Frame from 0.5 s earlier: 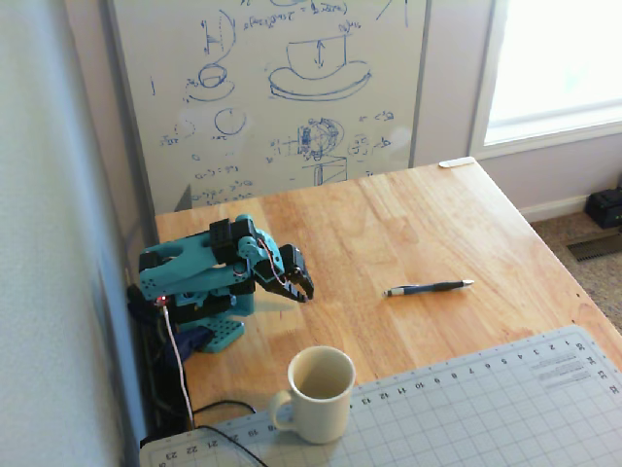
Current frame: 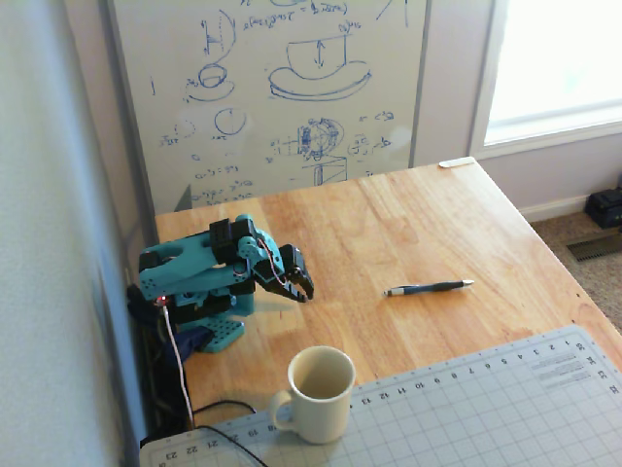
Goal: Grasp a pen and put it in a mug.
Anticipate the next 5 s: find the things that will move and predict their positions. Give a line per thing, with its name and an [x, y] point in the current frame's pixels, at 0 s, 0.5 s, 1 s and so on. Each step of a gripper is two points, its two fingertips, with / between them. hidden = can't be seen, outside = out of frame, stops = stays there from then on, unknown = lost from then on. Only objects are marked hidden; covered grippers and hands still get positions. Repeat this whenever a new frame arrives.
blue and black pen: [429, 288] [429, 288] [429, 288] [429, 288] [429, 288] [428, 287] [419, 281] [397, 271] [385, 262] [383, 263] [362, 278]
gripper: [308, 302]/[310, 302] [305, 293]/[308, 293] [330, 270]/[340, 278] [405, 261]/[409, 274] [426, 275]/[430, 288] [425, 287]/[428, 297] [425, 287]/[425, 289] [396, 276]/[398, 277] [382, 265]/[384, 263] [390, 261]/[391, 258] [367, 276]/[368, 274]

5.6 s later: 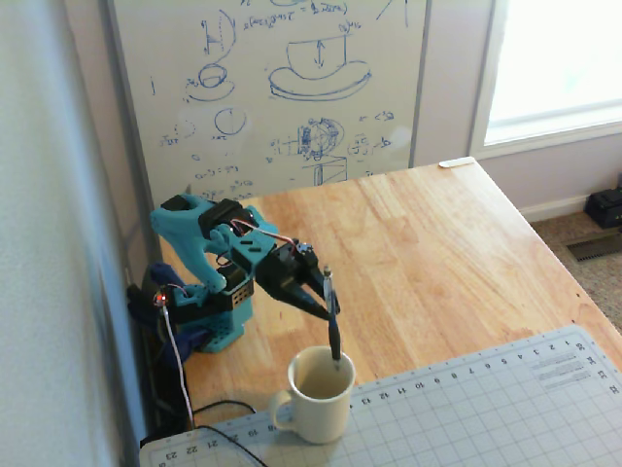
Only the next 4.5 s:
blue and black pen: [332, 318] [316, 346] [333, 369] [331, 374] [326, 374] stops
gripper: [336, 317]/[339, 315] [319, 345]/[322, 343] [319, 352]/[334, 342] [332, 341]/[350, 325] [367, 293]/[374, 278] [343, 266]/[347, 262] [309, 275]/[312, 271] [308, 275]/[311, 272] [303, 290]/[307, 287] [303, 290]/[307, 287]

